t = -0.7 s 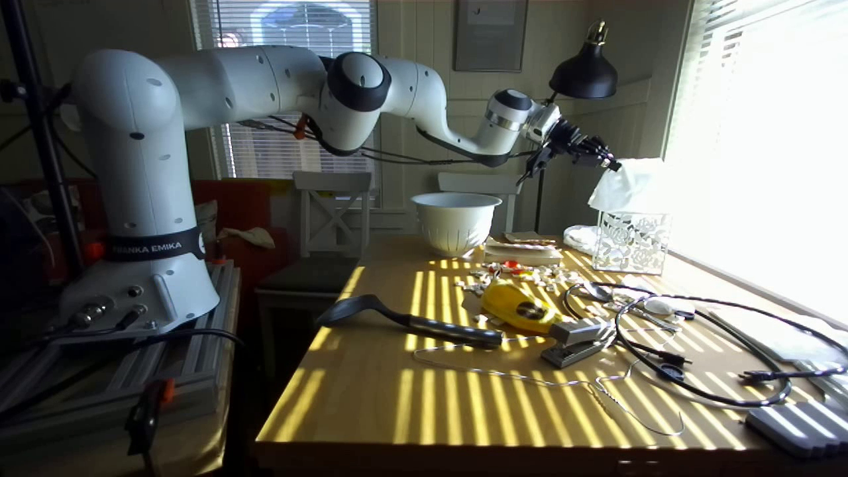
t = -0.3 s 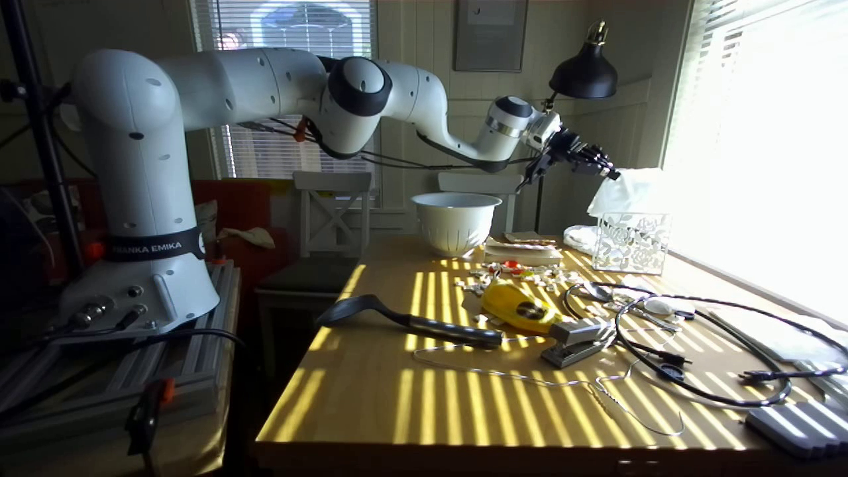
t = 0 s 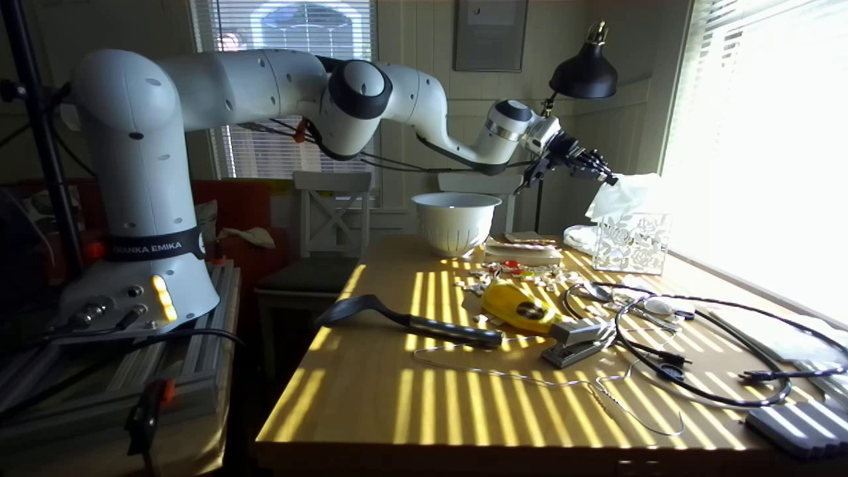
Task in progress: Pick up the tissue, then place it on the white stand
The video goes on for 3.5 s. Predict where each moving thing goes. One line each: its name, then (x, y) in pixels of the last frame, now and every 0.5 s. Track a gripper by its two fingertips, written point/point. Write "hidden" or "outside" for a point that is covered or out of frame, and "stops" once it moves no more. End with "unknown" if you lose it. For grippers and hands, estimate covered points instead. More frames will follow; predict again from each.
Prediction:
white tissue: (628, 209) (625, 217) (621, 218) (620, 225) stops
gripper: (616, 179)/(616, 179) (611, 189)/(612, 189) (608, 185)/(613, 180) (601, 164)/(612, 152) (597, 163)/(607, 149) (604, 148)/(604, 140) (612, 166)/(612, 166) (612, 175)/(613, 175)

